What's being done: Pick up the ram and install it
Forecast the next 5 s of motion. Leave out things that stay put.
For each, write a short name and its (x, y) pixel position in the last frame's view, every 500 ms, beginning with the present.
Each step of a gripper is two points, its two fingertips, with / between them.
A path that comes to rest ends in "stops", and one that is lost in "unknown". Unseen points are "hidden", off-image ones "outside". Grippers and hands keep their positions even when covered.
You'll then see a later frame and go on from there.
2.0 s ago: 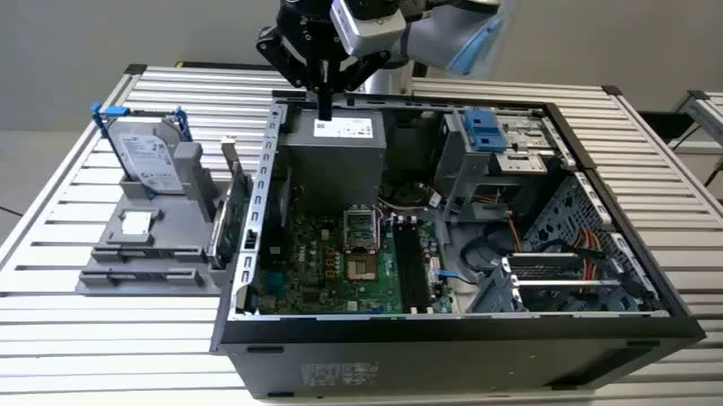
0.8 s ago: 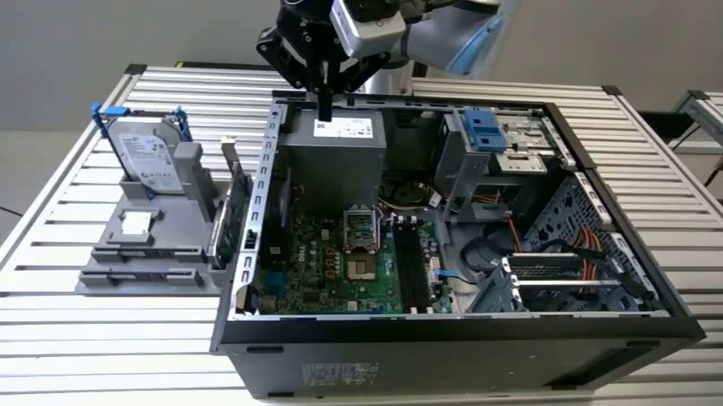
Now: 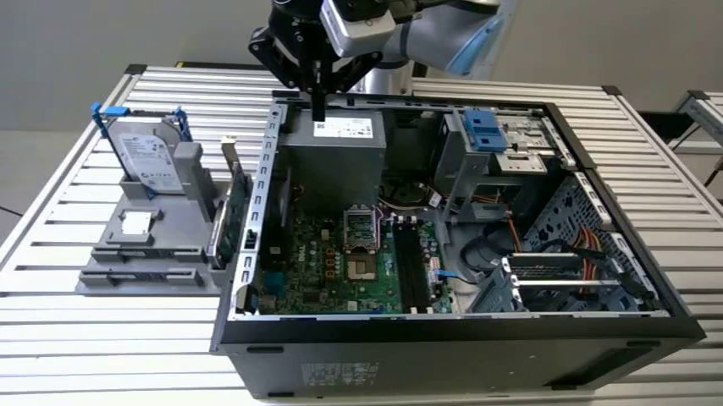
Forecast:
gripper: (320, 116)/(320, 116) (316, 116)/(316, 116) (313, 116)/(313, 116) (312, 116)/(312, 116) (310, 116)/(310, 116) (309, 116)/(309, 116) stops

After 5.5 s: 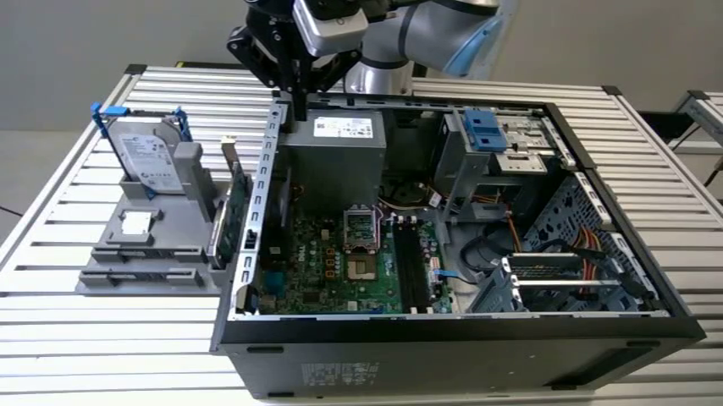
gripper: (303, 115)/(303, 115) (300, 115)/(300, 115) (297, 115)/(297, 115) (294, 115)/(294, 115) (290, 115)/(290, 115) (284, 115)/(284, 115) (275, 114)/(275, 114) (266, 114)/(266, 114) (259, 114)/(259, 114) (252, 114)/(252, 114) (246, 113)/(246, 113)

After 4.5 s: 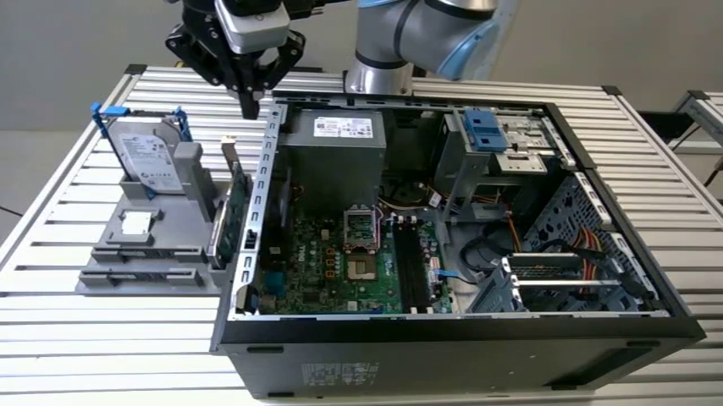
gripper: (252, 114)/(252, 114) (246, 113)/(246, 113) (238, 113)/(238, 113) (231, 113)/(231, 113) (223, 113)/(223, 113) (215, 113)/(215, 113) (207, 112)/(207, 112) (199, 112)/(199, 112) (190, 112)/(190, 112) (180, 112)/(180, 112) (171, 111)/(171, 111)

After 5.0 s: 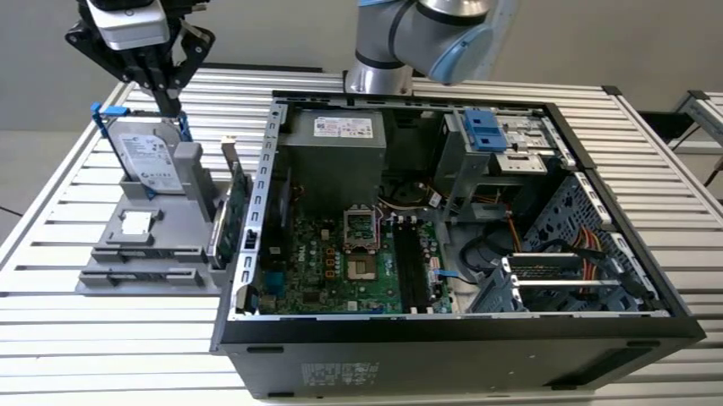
gripper: (171, 111)/(171, 111) (163, 111)/(163, 111) (154, 111)/(154, 111) (146, 110)/(146, 110) (138, 110)/(138, 110) (130, 110)/(130, 110) (124, 110)/(124, 110) (124, 110)/(124, 110) (123, 110)/(123, 110) stops

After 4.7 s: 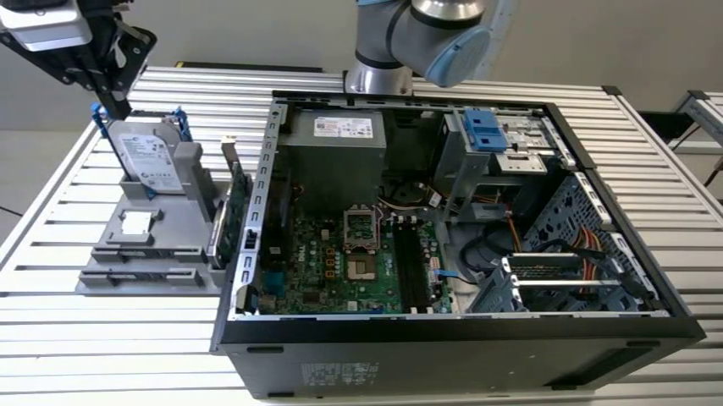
gripper: (122, 113)/(122, 113) (120, 117)/(120, 117) (117, 120)/(117, 120) (114, 123)/(114, 123) (111, 127)/(111, 127) (108, 132)/(108, 132) (105, 135)/(105, 135) (102, 138)/(102, 138) (100, 141)/(100, 141) (98, 145)/(98, 145) (95, 148)/(95, 148)

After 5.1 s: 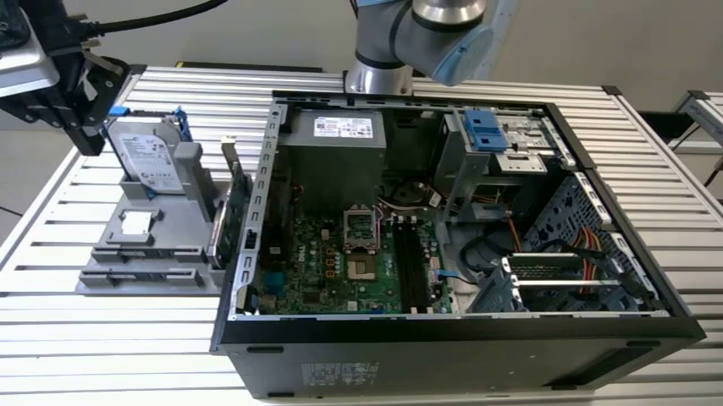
gripper: (95, 148)/(95, 148) (93, 151)/(93, 151) (90, 154)/(90, 154) (88, 157)/(88, 157) stops

